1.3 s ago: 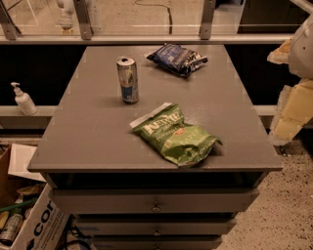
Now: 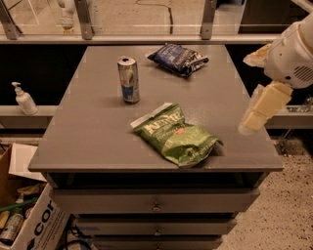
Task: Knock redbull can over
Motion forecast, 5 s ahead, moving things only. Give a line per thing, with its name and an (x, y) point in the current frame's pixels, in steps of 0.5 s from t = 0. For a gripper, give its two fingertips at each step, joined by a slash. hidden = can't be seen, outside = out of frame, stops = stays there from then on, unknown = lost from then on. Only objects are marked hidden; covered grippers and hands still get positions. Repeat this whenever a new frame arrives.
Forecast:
silver and blue Red Bull can: (128, 80) (128, 80) (128, 80) (128, 80) (128, 80) (128, 80) (128, 80) (128, 80) (123, 82) (132, 75) (145, 64)
robot gripper with yellow fingers: (244, 130)/(245, 61) (220, 119)/(222, 57) (206, 114)/(209, 56) (198, 112)/(202, 57) (180, 109)/(188, 58) (157, 104)/(171, 59) (134, 100)/(154, 61) (119, 100)/(136, 68) (109, 91)/(119, 74) (119, 81)/(128, 67) (135, 72)/(142, 55)

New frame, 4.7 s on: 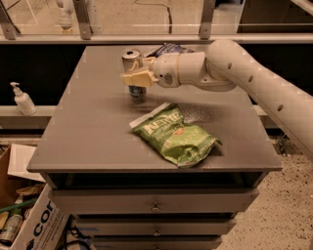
silver and blue Red Bull can: (134, 73) (151, 60) (164, 55) (170, 64) (174, 76) (174, 86) (174, 90) (173, 88) (175, 91) (177, 94) (177, 94)
robot gripper with yellow fingers: (123, 78)/(131, 65) (141, 68)/(148, 51) (154, 66)/(159, 47) (165, 76)/(165, 56) (171, 89)/(167, 68) (174, 99)/(167, 77) (175, 103)/(166, 81) (174, 101)/(163, 77) (182, 104)/(157, 71) (187, 107)/(156, 65) (186, 109)/(168, 62)

